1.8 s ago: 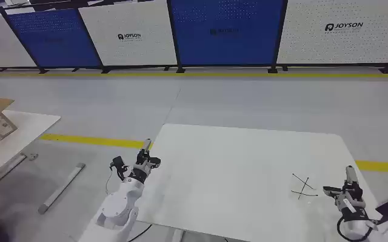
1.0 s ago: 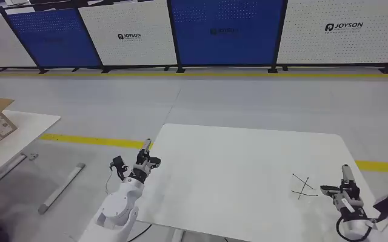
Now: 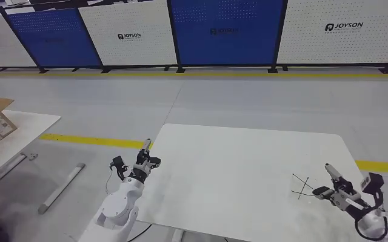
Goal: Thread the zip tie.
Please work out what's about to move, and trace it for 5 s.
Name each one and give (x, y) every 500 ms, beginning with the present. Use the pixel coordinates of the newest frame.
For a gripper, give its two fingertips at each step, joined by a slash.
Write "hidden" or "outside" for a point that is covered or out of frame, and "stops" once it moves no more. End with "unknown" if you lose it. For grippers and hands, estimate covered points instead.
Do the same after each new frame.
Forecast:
robot's right gripper: (327, 164)/(315, 189) (317, 172)/(310, 197) (325, 171)/(323, 197) (316, 173)/(319, 200) (319, 175)/(327, 202) (320, 176)/(330, 203) (310, 183)/(329, 210) (311, 182)/(331, 208) (310, 182)/(333, 207) (306, 184)/(333, 206) (310, 184)/(334, 206)

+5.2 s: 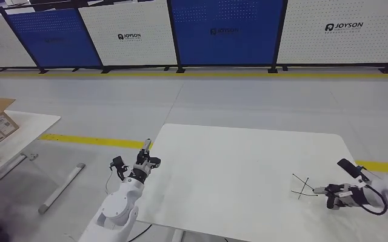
black zip tie: (304, 194) (306, 194) (306, 194) (306, 194) (306, 194) (305, 194) (307, 191) (306, 187) (306, 186) (294, 176) (294, 175)
robot's right gripper: (312, 189)/(330, 205) (316, 193)/(321, 197) (313, 191)/(323, 199) (310, 190)/(322, 198) (311, 190)/(320, 196) (314, 191)/(318, 194) (319, 190)/(320, 190) (320, 186)/(320, 187) (320, 187)/(320, 187) (307, 176)/(308, 177) (308, 176)/(308, 177)

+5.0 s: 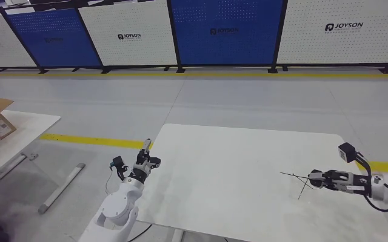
black zip tie: (294, 175) (255, 172) (253, 172) (246, 171) (246, 166) (238, 167) (234, 167) (231, 167) (229, 166) (230, 166) (225, 168)
robot's right gripper: (308, 176)/(308, 177) (268, 171)/(268, 172) (265, 172)/(265, 173) (256, 169)/(257, 169) (256, 163)/(256, 163) (250, 165)/(250, 164) (246, 164)/(246, 164) (247, 167)/(247, 166) (242, 164)/(242, 164) (239, 164)/(240, 163) (237, 165)/(238, 165)

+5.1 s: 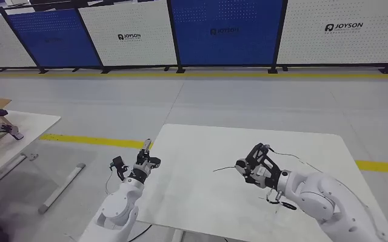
black zip tie: (224, 168) (227, 165) (225, 168) (226, 168) (226, 168) (225, 168) (225, 168) (225, 168) (227, 165) (211, 168) (211, 168)
robot's left gripper: (156, 158)/(148, 138) (156, 158)/(148, 138) (156, 158)/(148, 138) (156, 158)/(148, 138) (156, 158)/(148, 138) (156, 158)/(148, 138) (157, 158)/(149, 137) (186, 171)/(180, 143) (186, 172)/(176, 143) (197, 185)/(190, 154) (203, 185)/(196, 153)
robot's right gripper: (235, 166)/(235, 165) (238, 163)/(238, 163) (234, 167)/(235, 166) (234, 167)/(235, 166) (234, 167)/(235, 166) (235, 167)/(235, 167) (235, 167)/(235, 166) (235, 167)/(235, 166) (235, 166)/(236, 165) (219, 167)/(219, 166) (219, 167)/(219, 166)

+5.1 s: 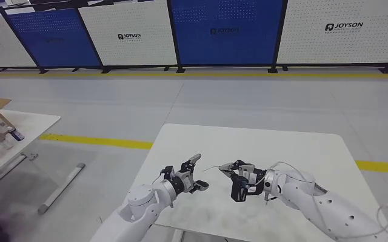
robot's left gripper: (206, 184)/(199, 152) (208, 182)/(200, 149) (206, 175)/(198, 144) (209, 176)/(200, 144) (213, 167)/(210, 156) (212, 167)/(211, 161) (211, 164)/(211, 163) stops
robot's right gripper: (219, 167)/(219, 166) (219, 167)/(219, 166) (219, 167)/(219, 166) (219, 167)/(219, 166) (219, 167)/(219, 166) (219, 167)/(219, 166) (219, 167)/(219, 166) (223, 171)/(228, 151) (234, 180)/(248, 145) (231, 177)/(250, 147) (226, 179)/(244, 155)

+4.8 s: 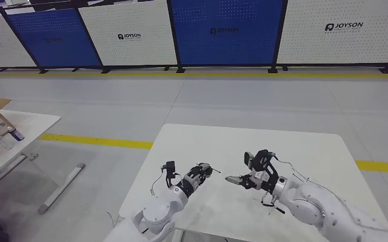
robot's right gripper: (226, 179)/(244, 155) (222, 177)/(239, 159) (240, 165)/(242, 176) (240, 166)/(242, 177) (237, 171)/(234, 190) (233, 173)/(232, 191) (227, 166)/(224, 182) (227, 166)/(224, 182) (228, 165)/(226, 182) (228, 164)/(226, 181) (222, 170)/(222, 177)

